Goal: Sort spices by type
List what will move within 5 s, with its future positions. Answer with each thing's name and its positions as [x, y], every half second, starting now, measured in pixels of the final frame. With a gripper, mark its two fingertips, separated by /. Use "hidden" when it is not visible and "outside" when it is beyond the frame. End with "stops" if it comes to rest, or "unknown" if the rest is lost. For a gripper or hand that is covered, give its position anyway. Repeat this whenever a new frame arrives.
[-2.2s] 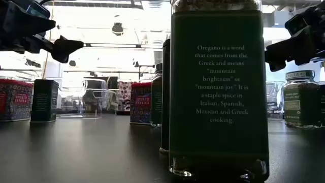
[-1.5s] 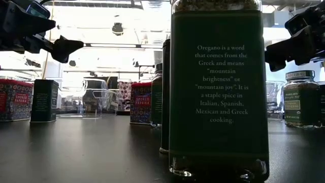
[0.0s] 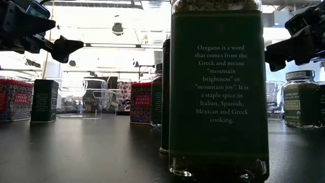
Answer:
robot's left gripper: [79, 53]/[52, 37] [79, 53]/[52, 37] [82, 55]/[62, 32] [88, 53]/[87, 36] [91, 27]/[97, 15] [97, 8]/outside [64, 35]/[84, 30] [16, 46]/[47, 50] outside/[23, 76] outside/[15, 88] outside/[21, 91]

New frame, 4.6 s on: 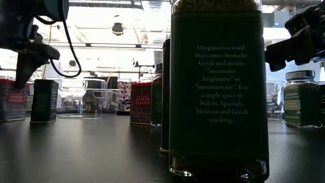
red smoked paprika tin: [9, 100] [9, 100] [14, 100] [15, 100] [14, 100] [14, 100] [14, 90] [15, 78] [36, 49] [73, 42] [94, 68]
robot's left gripper: outside/[14, 90] outside/[22, 91] [2, 91]/[34, 93] outside/[29, 93] outside/[24, 93] [1, 91]/[22, 92] outside/[21, 90] [6, 68]/[26, 69] [29, 37]/[45, 34] [78, 33]/[86, 28] [99, 68]/[98, 67]

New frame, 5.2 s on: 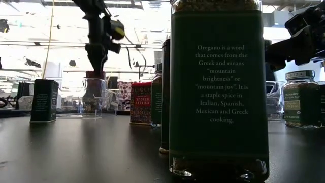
red smoked paprika tin: [96, 83] [98, 92] [95, 98] [94, 101] [94, 101] [94, 102] [94, 102] [96, 102] [98, 102] stops
robot's left gripper: [99, 81]/[97, 80] [103, 88]/[100, 87] [101, 94]/[97, 95] [102, 94]/[97, 95] [103, 94]/[99, 95] [102, 94]/[98, 95] [102, 94]/[98, 95] [101, 93]/[96, 95] [99, 86]/[96, 87] [98, 58]/[100, 55] [110, 31]/[116, 24]

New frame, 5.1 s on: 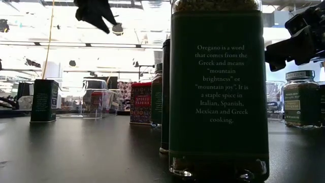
robot's left gripper: [109, 37]/[115, 31] [114, 59]/[118, 55] [125, 60]/[125, 56] [100, 28]/[94, 18] [81, 25]/[68, 10] [77, 26]/[62, 10] [76, 26]/[61, 8] [76, 26]/[61, 9] [76, 27]/[62, 9] [77, 27]/[62, 9] [81, 25]/[69, 8]
robot's right gripper: [266, 60]/[256, 66] [265, 52]/[255, 58] [252, 12]/[245, 21] outside/[186, 4] [169, 14]/[176, 26] [212, 50]/[228, 58] [260, 63]/[283, 60] [276, 84]/[307, 81] [280, 101]/[310, 100] [276, 87]/[294, 89] [232, 33]/[240, 39]

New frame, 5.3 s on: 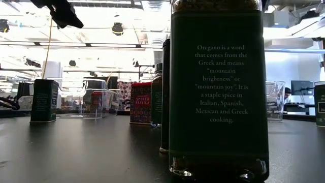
robot's right gripper: [231, 56]/[234, 61] [231, 87]/[228, 88] [224, 99]/[221, 99] [223, 100]/[220, 100] [223, 100]/[220, 100] [220, 100]/[217, 100] [219, 100]/[217, 100] [221, 101]/[218, 101] [219, 101]/[216, 101] [219, 101]/[216, 101] [219, 99]/[215, 98]

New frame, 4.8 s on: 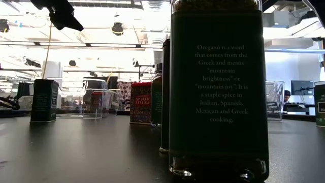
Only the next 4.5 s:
robot's left gripper: [82, 28]/[72, 12] [82, 28]/[72, 12] [82, 28]/[73, 12] [81, 28]/[73, 12] [81, 29]/[72, 12] [81, 29]/[73, 12] [83, 31]/[75, 15] [110, 30]/[105, 14] [139, 0]/outside outside
robot's right gripper: [219, 101]/[215, 100] [219, 87]/[218, 88] [232, 67]/[244, 71] [269, 54]/[293, 60] [314, 67]/outside outside outside [323, 32]/outside outside outside

